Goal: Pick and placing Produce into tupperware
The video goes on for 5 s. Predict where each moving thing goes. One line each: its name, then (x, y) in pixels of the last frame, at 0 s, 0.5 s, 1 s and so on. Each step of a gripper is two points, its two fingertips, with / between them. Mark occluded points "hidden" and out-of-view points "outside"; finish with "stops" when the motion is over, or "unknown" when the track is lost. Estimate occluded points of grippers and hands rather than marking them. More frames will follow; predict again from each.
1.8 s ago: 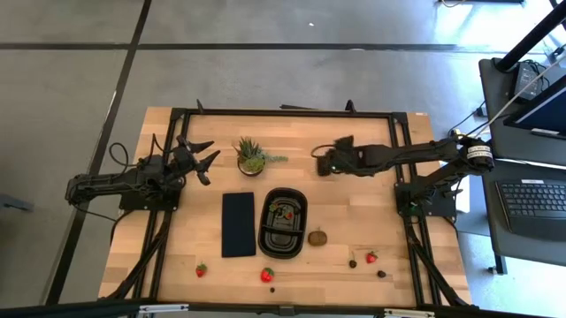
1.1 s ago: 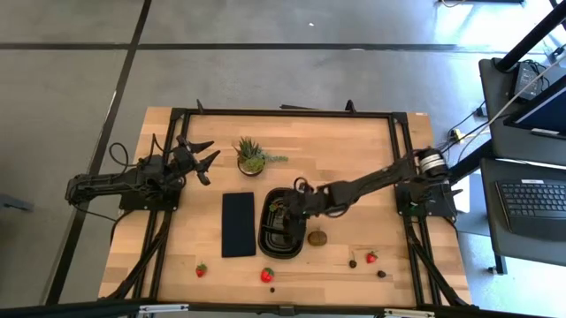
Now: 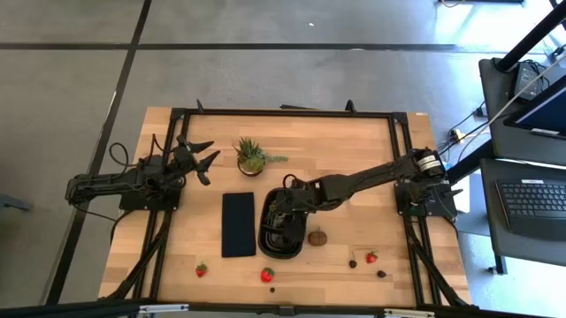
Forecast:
robot's right gripper: (283, 225)/(286, 206) (312, 243)/(312, 222) (313, 244)/(314, 224) (318, 250)/(319, 230) (318, 248)/(318, 228) (317, 249)/(318, 229) (319, 251)/(319, 233) (317, 249)/(316, 230) (317, 250)/(316, 231) (315, 245)/(315, 231) (315, 245)/(317, 230)

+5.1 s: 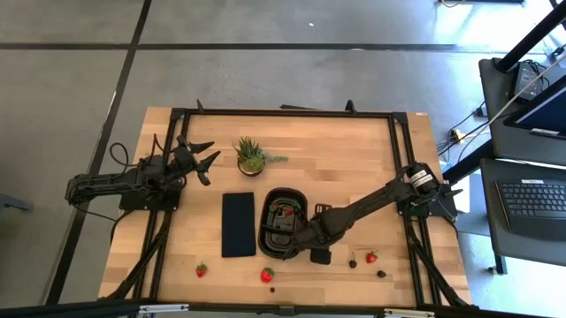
robot's right gripper: (317, 243)/(318, 229) (291, 222)/(292, 208) (282, 214)/(282, 200) (280, 214)/(283, 200) (282, 222)/(283, 206) (297, 230)/(299, 212) (330, 259)/(339, 243) (339, 263)/(355, 259) (344, 267)/(360, 264) stops

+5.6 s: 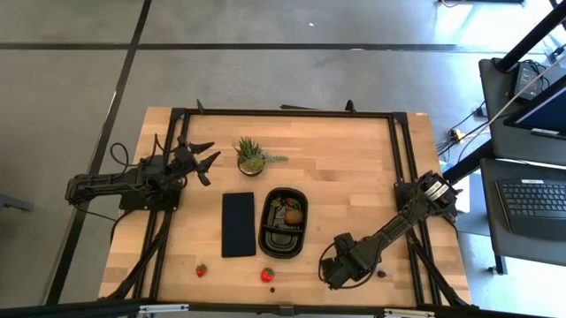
robot's right gripper: (346, 263)/(353, 261) (346, 260)/(349, 259) (349, 261)/(349, 260) (349, 266)/(351, 264) (348, 269)/(358, 259) (350, 267)/(357, 253) (361, 261)/(365, 245) (355, 260)/(354, 244) (349, 262)/(347, 246) (347, 262)/(345, 249) (345, 261)/(344, 252)

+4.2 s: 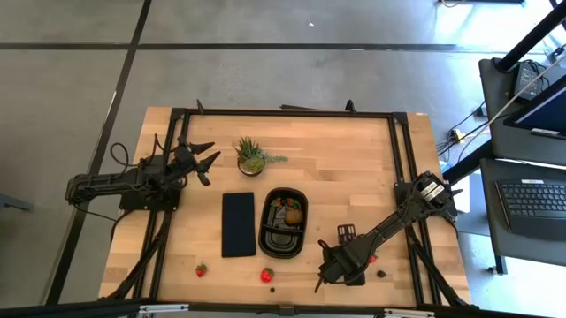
robot's right gripper: (348, 263)/(346, 247) (346, 261)/(345, 251) (345, 261)/(344, 253) (336, 250)/(337, 244) (290, 224)/(291, 217) (278, 214)/(279, 207) (280, 214)/(281, 205) (288, 221)/(290, 205) (341, 236)/(357, 230) (356, 256)/(373, 257) (364, 261)/(382, 262)

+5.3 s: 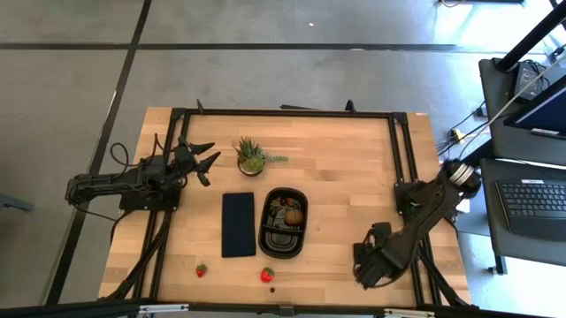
robot's right gripper: (376, 253)/(394, 253) (364, 253)/(380, 253) (363, 257)/(379, 257) (364, 258)/(377, 257) (363, 255)/(371, 255) (322, 230)/(329, 228) (284, 210)/(289, 205) (275, 214)/(278, 207) (278, 216)/(282, 209) (275, 216)/(280, 207) (275, 226)/(282, 209)

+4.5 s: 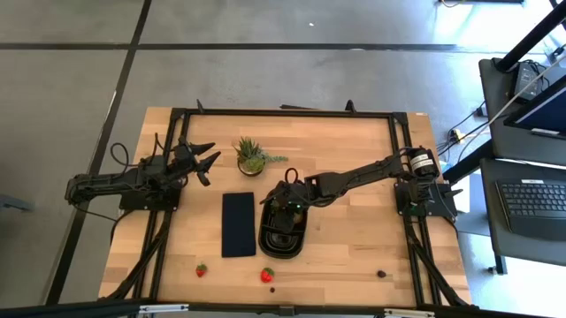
robot's right gripper: (275, 216)/(280, 207) (275, 226)/(282, 209) (313, 238)/(324, 218) (351, 270)/(372, 260) (362, 274)/(383, 265) (363, 276)/(382, 266) (368, 281)/(388, 272) (367, 282)/(386, 273) (368, 282)/(381, 275) (368, 277)/(376, 273) (370, 275)/(375, 272)

